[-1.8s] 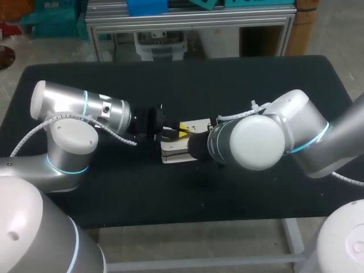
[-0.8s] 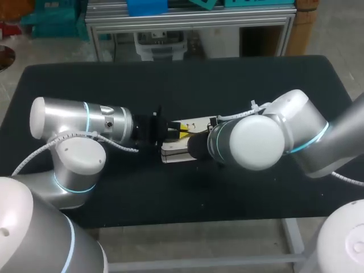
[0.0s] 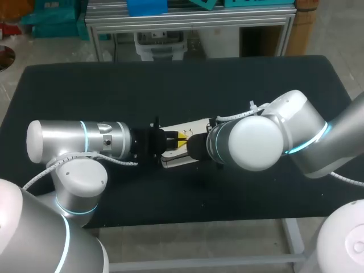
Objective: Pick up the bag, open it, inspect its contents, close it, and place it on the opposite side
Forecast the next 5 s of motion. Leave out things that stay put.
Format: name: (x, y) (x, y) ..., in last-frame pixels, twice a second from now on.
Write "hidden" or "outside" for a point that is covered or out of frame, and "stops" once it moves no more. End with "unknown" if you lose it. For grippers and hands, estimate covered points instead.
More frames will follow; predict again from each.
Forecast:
robot's left gripper: (182, 139) (183, 134) (178, 135) (183, 135) (180, 131) (180, 135) (176, 138) (165, 125) (160, 116) (161, 112) (164, 115)
robot's right gripper: (209, 142) (209, 141) (209, 141) (210, 141) (209, 141) (209, 141) (209, 141) (209, 141) (206, 144) (213, 131) (214, 113)

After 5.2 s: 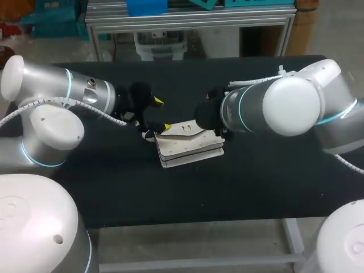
robot's left gripper: (163, 114) (158, 115) (151, 111) (151, 110) (151, 108) (150, 105) (150, 112) (151, 120) (154, 123) (157, 129) (158, 131)
robot's right gripper: (213, 111) (212, 103) (218, 97) (221, 96) (222, 94) (218, 90) (221, 94) (223, 99) (218, 109) (215, 115) (214, 122)

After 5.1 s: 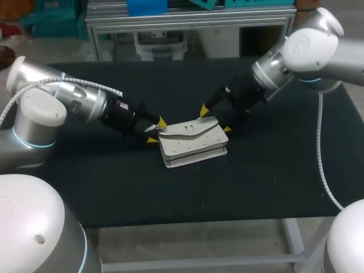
robot's left gripper: (158, 132) (160, 135) (159, 127) (160, 125) (161, 126) (161, 130) (161, 128) (161, 130) (157, 124) (141, 121) (135, 122)
robot's right gripper: (214, 122) (212, 125) (214, 131) (216, 129) (215, 130) (216, 130) (216, 126) (215, 128) (218, 127) (219, 131) (216, 135)

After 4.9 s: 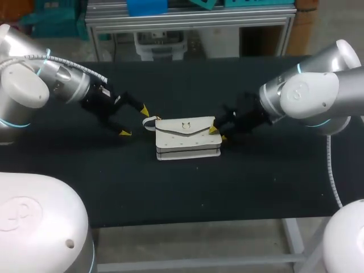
white flap handbag: (188, 138) (189, 138) (189, 138) (194, 136) (211, 130) (222, 119) (248, 106) (280, 92) (300, 83) (308, 79) (310, 78)
robot's left gripper: (136, 122) (131, 121) (129, 120) (122, 118) (115, 111) (115, 109) (100, 105) (94, 101) (85, 96) stops
robot's right gripper: (216, 134) (217, 132) (218, 133) (222, 131) (238, 121) (240, 117) (276, 95) (307, 83) (331, 75) (336, 72) (338, 74)

